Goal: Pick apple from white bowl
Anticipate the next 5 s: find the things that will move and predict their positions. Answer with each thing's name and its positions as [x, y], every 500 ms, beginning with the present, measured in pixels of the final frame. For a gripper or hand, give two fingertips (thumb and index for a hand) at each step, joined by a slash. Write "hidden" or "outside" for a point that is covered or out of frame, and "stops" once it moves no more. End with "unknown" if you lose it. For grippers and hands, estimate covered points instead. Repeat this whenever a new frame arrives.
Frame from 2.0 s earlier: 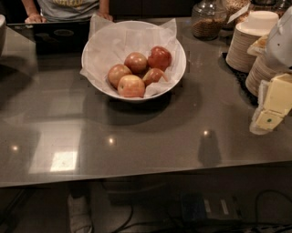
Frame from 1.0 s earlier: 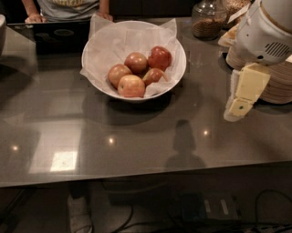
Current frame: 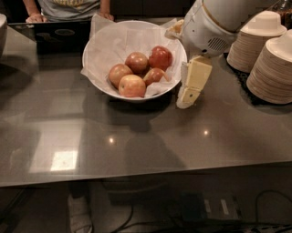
robot gripper: [182, 105]/[166, 35] [165, 103]/[147, 33] [160, 101]/[141, 34] [158, 101]/[143, 36] [147, 96]/[137, 47] [140, 90]/[131, 53] [138, 88]/[128, 56] [137, 89]/[127, 57] [136, 93]/[126, 63] [134, 95]/[126, 66] [134, 96]/[126, 67]
human hand on the left: [47, 20]/[41, 22] [46, 21]/[40, 23] [45, 21]/[40, 23] [45, 21]/[40, 23] [45, 21]/[40, 23] [45, 21]/[40, 23] [49, 20]/[44, 22] [55, 20]/[51, 22] stops
human hand on the right: [98, 17]/[105, 20] [97, 17]/[104, 20] [97, 17]/[104, 20] [96, 17]/[104, 20] [96, 17]/[104, 20] [96, 17]/[104, 20] [88, 18]/[93, 20] [72, 19]/[75, 21] [61, 20]/[66, 22] [77, 19]/[81, 21] [81, 20]/[85, 21]

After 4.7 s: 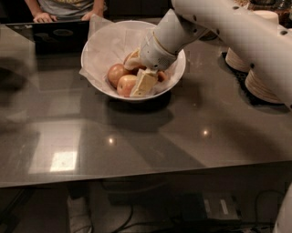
red-yellow apple: [130, 87] [130, 87] [130, 87] [130, 87] [130, 87] [130, 86] [128, 81] [129, 76] [131, 72] [131, 71] [130, 67]
robot gripper: [134, 96]/[126, 67] [133, 96]/[126, 69] [132, 96]/[125, 73] [133, 96]/[127, 75] [133, 96]/[127, 75] [133, 94]/[127, 72] [132, 88]/[125, 66] [133, 82]/[124, 60] [134, 78]/[125, 56] [134, 77]/[125, 54] [131, 73]/[125, 50]

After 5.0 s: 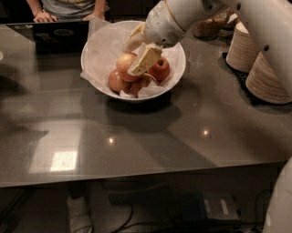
red-yellow apple: [130, 67] [128, 75] [124, 85] stops
robot gripper: [131, 73]/[125, 50] [137, 78]/[127, 36] [142, 84]/[127, 28] [137, 85]/[123, 34] [124, 86]/[114, 52] [124, 90]/[114, 54] [127, 93]/[116, 60] [125, 91]/[118, 68] [125, 93]/[117, 69] [128, 96]/[117, 66] [126, 96]/[115, 70]

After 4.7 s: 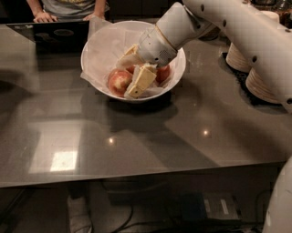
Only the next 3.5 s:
red-yellow apple: [123, 84] [122, 85] [121, 84] [120, 84] [120, 84] [121, 81] [125, 73] [129, 65]
robot gripper: [128, 96]/[118, 66] [125, 96]/[114, 72] [123, 96]/[111, 75] [121, 95]/[111, 72] [121, 95]/[111, 73] [123, 92]/[113, 71] [127, 84]/[119, 58] [131, 76]/[123, 49]

